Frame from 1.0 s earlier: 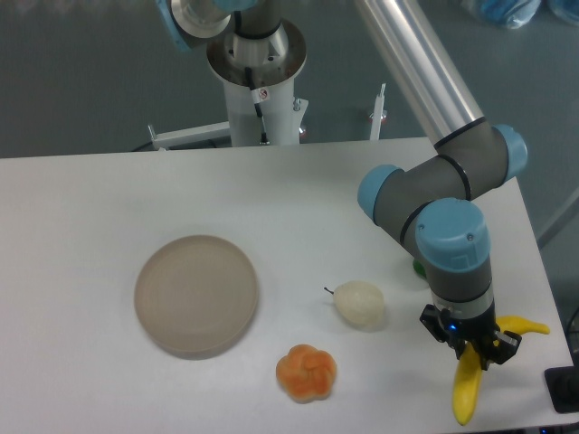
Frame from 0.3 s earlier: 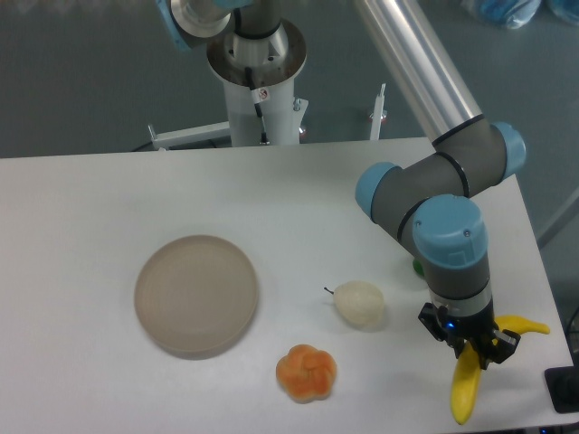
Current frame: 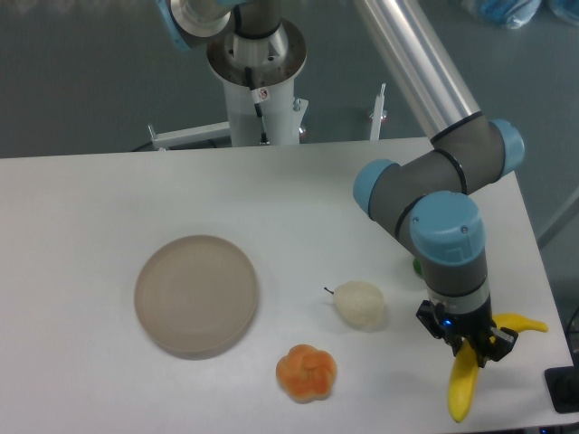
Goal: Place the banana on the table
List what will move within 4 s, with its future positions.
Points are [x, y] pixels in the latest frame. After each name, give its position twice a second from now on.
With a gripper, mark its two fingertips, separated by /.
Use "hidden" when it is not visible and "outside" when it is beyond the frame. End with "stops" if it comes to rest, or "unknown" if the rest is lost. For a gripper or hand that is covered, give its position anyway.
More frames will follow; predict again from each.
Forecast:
yellow banana: [482, 357] [444, 309] [392, 262] [330, 224] [310, 220] [307, 225] stops
gripper: [485, 363]/[461, 353] [456, 324]/[433, 315] [398, 268]/[379, 257] [329, 224]/[314, 213] [310, 222]/[293, 214] [309, 226]/[292, 219] [309, 229]/[289, 220] [339, 243]/[295, 227] [385, 255]/[335, 242]

